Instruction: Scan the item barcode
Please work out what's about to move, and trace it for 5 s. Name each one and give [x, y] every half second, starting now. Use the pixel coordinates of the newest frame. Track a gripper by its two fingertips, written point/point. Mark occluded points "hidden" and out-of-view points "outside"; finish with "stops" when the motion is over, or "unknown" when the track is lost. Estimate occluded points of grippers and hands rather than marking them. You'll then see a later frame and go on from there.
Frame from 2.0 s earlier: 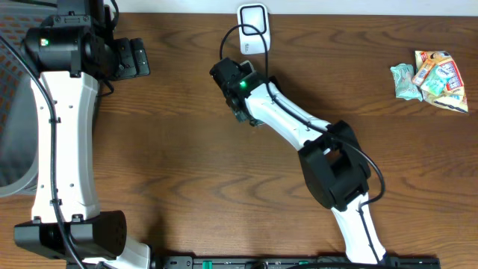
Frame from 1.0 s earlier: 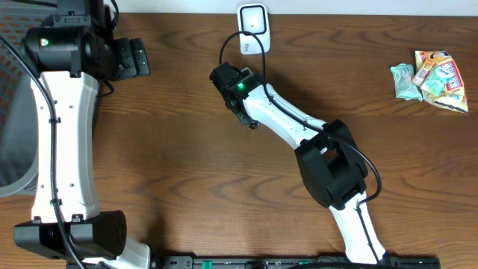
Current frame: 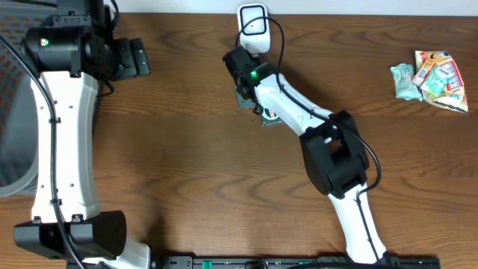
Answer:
small dark green box with round label: [270, 114] [283, 129] [294, 132] [294, 132] [294, 132] [294, 132] [274, 104] [239, 55] [238, 29] [251, 16] [248, 18]
right gripper: [246, 107]/[267, 99] [257, 126]/[276, 117] [276, 110]/[303, 105] [277, 106]/[327, 112] [276, 129]/[321, 140] [282, 131]/[308, 139] [264, 102]/[288, 109] [233, 61]/[242, 46] [236, 39]/[236, 19] [250, 28]/[250, 5] [247, 30]/[248, 7]

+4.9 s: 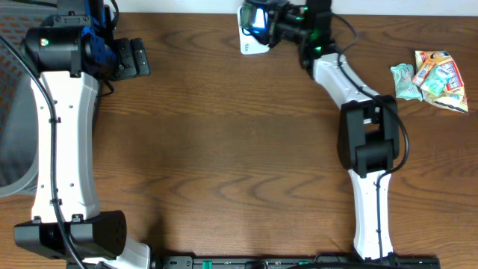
small dark green box with round label: [249, 16] [247, 26] [259, 22] [329, 27] hidden [436, 88] stops
right gripper: [247, 28]/[249, 5] [246, 37]/[247, 14] [256, 34]/[256, 9] [327, 39]/[323, 15] [401, 59]/[396, 37] [433, 77]/[423, 55] [433, 86]/[414, 58] [410, 97]/[407, 79] [372, 109]/[402, 113] [348, 120]/[400, 137] [345, 127]/[400, 142]

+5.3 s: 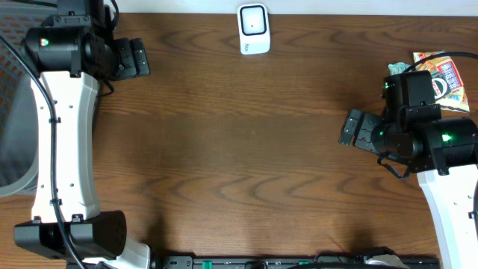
right gripper: [345, 128]/[400, 142] [335, 132]/[392, 140] [329, 143]/[382, 142] [328, 154]/[375, 147] [327, 156]/[373, 147] [328, 155]/[374, 144] [334, 155]/[380, 145] [338, 155]/[383, 148] [340, 154]/[386, 149] stops

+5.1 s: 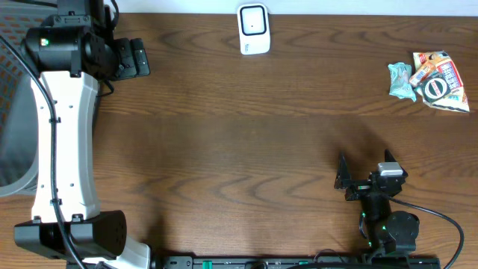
left gripper: [84, 60]/[143, 57] [84, 60]/[143, 57] [84, 60]/[143, 57] [84, 60]/[143, 57] [84, 60]/[143, 57] [84, 60]/[143, 57] [84, 60]/[143, 57] [84, 60]/[143, 57] [84, 60]/[143, 57] [87, 64]/[147, 60] [95, 78]/[154, 74]

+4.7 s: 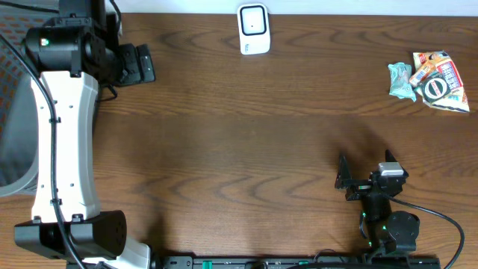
left gripper: [89, 67]/[149, 63] [99, 86]/[158, 81] [108, 122]/[168, 118] [110, 134]/[168, 131] [112, 147]/[169, 143] [113, 149]/[165, 145] [115, 148]/[161, 145] [116, 151]/[159, 147] stops

